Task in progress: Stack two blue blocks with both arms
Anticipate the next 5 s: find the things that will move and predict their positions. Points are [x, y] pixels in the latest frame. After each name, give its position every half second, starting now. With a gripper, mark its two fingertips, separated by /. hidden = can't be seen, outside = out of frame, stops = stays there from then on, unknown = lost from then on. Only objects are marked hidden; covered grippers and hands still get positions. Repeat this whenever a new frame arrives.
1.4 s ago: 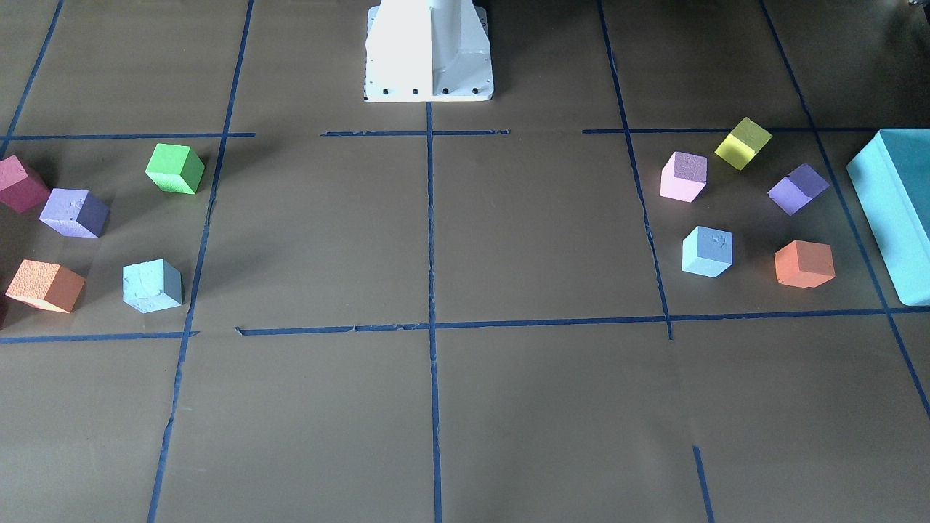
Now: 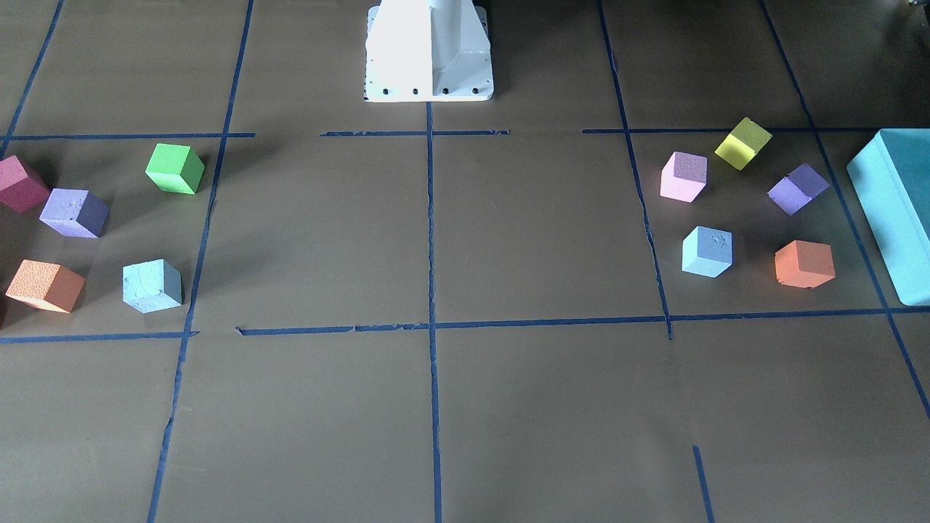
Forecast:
light blue foam block: [151, 285] [151, 285] [151, 285] [151, 285] [151, 285] [151, 285] [151, 285] [151, 285] [152, 285] [159, 284] [219, 261]
robot's right gripper: outside outside outside [97, 248]/[35, 261] [145, 263]/[85, 277] [167, 274]/[108, 288] [168, 281]/[111, 294] [179, 284]/[123, 296] [178, 285]/[123, 296] [167, 288]/[131, 295] [178, 267]/[140, 273]

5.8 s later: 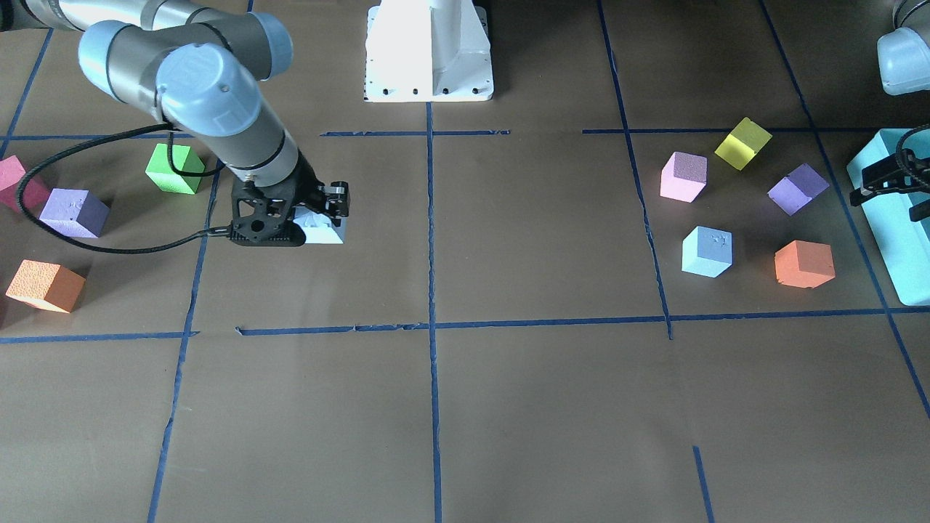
light blue foam block: [321, 221] hidden hidden hidden hidden [430, 234] stops
robot's left gripper: [911, 216]/[856, 201] [903, 216]/[847, 200] [902, 214]/[846, 197] [902, 212]/[846, 195] [901, 210]/[845, 193] [878, 210]/[823, 192] [788, 213]/[735, 195] [762, 226]/[711, 209] [756, 241]/[704, 226] [750, 253]/[700, 238] [740, 254]/[692, 240]
robot's right gripper: [332, 225]/[297, 225] [418, 219]/[384, 216] [456, 233]/[424, 230] [452, 238]/[421, 235] [455, 238]/[410, 234] [460, 235]/[408, 231] [408, 210]/[350, 206] [317, 196]/[253, 195] [243, 205]/[173, 205] [213, 210]/[140, 211] [202, 211]/[128, 211]

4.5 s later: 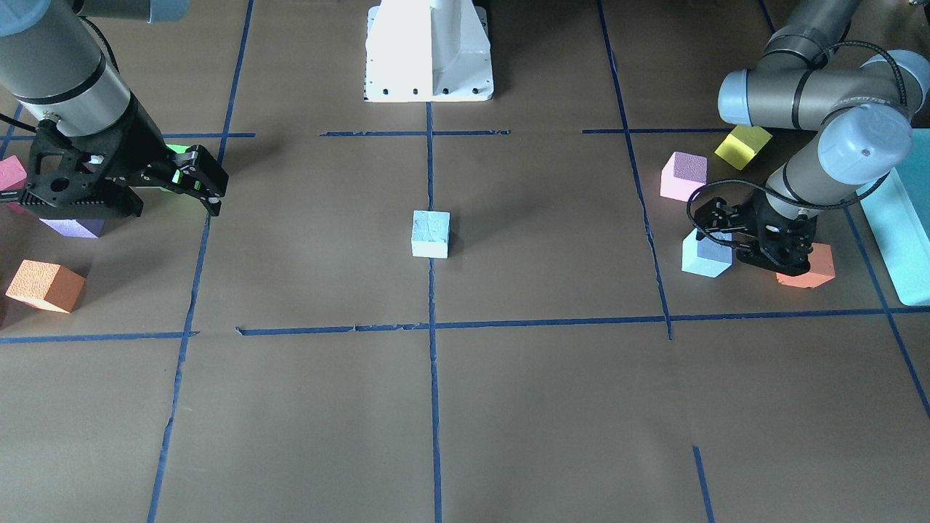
light blue foam block: [706, 251] [706, 251] [706, 251] [706, 251] [689, 245] [642, 230] [596, 214] [510, 206] [435, 201] [427, 204] [427, 207]
robot's left gripper: [751, 252]/[700, 236] [741, 255]/[693, 240] [732, 252]/[685, 238] [722, 251]/[690, 241] [719, 237]/[691, 229] [680, 220]/[648, 215] [571, 195]/[540, 193] [489, 192]/[457, 190] [451, 192]/[420, 190] [444, 202]/[414, 199] [444, 204]/[414, 202]
robot's right gripper: [215, 210]/[142, 211] [203, 210]/[129, 210] [177, 213]/[101, 216] [109, 208]/[30, 216] [32, 206]/outside outside outside outside stops

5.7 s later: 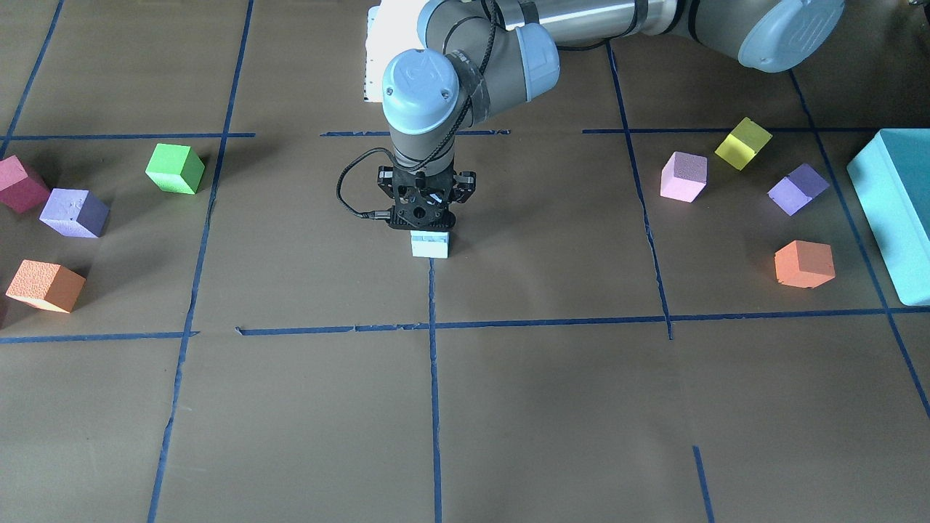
robot's left gripper: [445, 205]/[415, 203] [449, 208]/[413, 205] [456, 207]/[407, 204] [458, 206]/[405, 203] [501, 174]/[444, 171] [635, 146]/[576, 138] [787, 150]/[722, 144] outside/[879, 159] outside outside outside

